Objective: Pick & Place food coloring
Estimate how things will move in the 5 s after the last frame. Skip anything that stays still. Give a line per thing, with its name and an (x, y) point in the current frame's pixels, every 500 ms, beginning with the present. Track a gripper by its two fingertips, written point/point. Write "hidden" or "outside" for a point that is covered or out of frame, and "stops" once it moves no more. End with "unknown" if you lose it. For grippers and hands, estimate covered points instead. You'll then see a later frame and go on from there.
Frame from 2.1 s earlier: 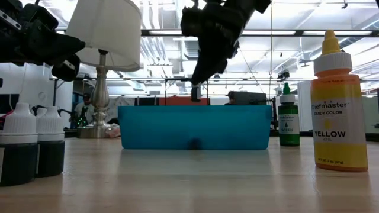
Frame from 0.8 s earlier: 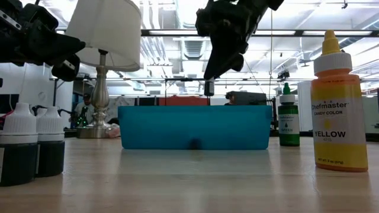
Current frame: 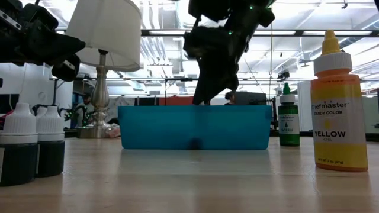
robot's right gripper: (196, 105)/(197, 106) (191, 108)/(193, 109) (191, 107)/(193, 108) (192, 111)/(195, 111) (193, 125)/(195, 125) (194, 123)/(196, 123) (197, 125)/(199, 125) (196, 126)/(198, 126) (198, 130)/(201, 130) (194, 129)/(201, 130) (192, 127)/(200, 128)

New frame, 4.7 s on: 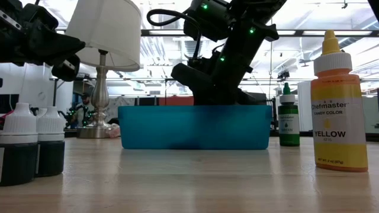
robot's right gripper: (194, 129)/(202, 130) (192, 127)/(200, 128) (197, 117)/(205, 119) (187, 90)/(195, 94) (170, 31)/(174, 44) (120, 8)/(123, 27) (119, 40)/(115, 52) outside/(88, 7) outside (33, 22)/(37, 37) (41, 62)/(39, 68)

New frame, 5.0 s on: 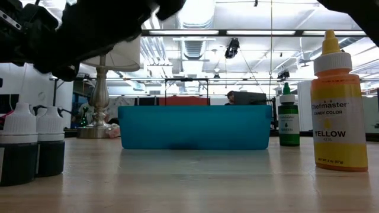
robot's right gripper: (41, 62)/(39, 68) (41, 84)/(39, 86) (47, 106)/(43, 105) (45, 103)/(38, 102) (46, 103)/(39, 102) (37, 98)/(31, 98) (43, 109)/(36, 108) (35, 107)/(28, 107) (33, 112)/(28, 111) (29, 112)/(24, 111) (36, 124)/(30, 122)

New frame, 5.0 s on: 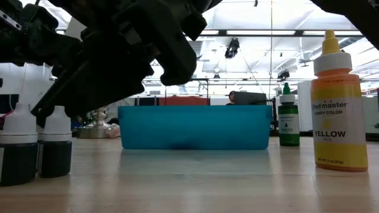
red bottle with white cap: (42, 140) (42, 140) (43, 140) (45, 140) (46, 140) (47, 140) (48, 140) (48, 140) (49, 140) (51, 140) (52, 140)
robot's right gripper: (36, 124)/(30, 122) (30, 120)/(25, 119) (26, 117)/(26, 117) (27, 118)/(26, 118) (32, 122)/(28, 121) (38, 123)/(33, 122) (50, 128)/(43, 127) (43, 121)/(38, 121) (40, 117)/(38, 117) (40, 115)/(38, 115) (41, 116)/(35, 116)

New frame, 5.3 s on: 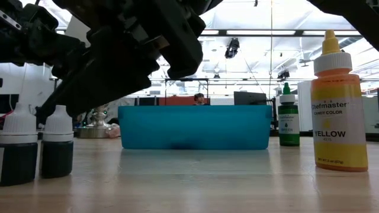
red bottle with white cap: (52, 140) (52, 140) (52, 140) (53, 140) (67, 142) (102, 147) (118, 149) (122, 150) stops
robot's right gripper: (46, 119)/(38, 120) (53, 130)/(45, 130) (44, 126)/(37, 126) (42, 125)/(36, 125) (40, 125)/(37, 125) (40, 109)/(38, 110) (47, 102)/(45, 102) (117, 108)/(112, 110) (149, 124)/(132, 125) (149, 141)/(133, 139) (148, 150)/(132, 147)

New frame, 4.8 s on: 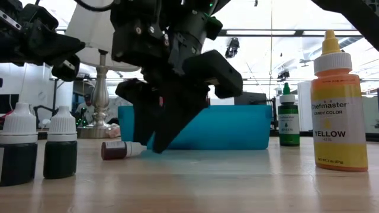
red bottle with white cap: (123, 150) (123, 150) (123, 150) (123, 150) (124, 150) (122, 150) (124, 147) (134, 135) (137, 127) (166, 120) (201, 115)
robot's right gripper: (156, 152)/(138, 150) (137, 140)/(122, 138) (139, 143)/(125, 141) (140, 144)/(126, 142) (136, 149)/(123, 146) (137, 156)/(130, 153) (137, 155)/(134, 154) (143, 137)/(141, 136) (144, 127)/(141, 126) (185, 127)/(183, 127) (201, 100)/(199, 101)

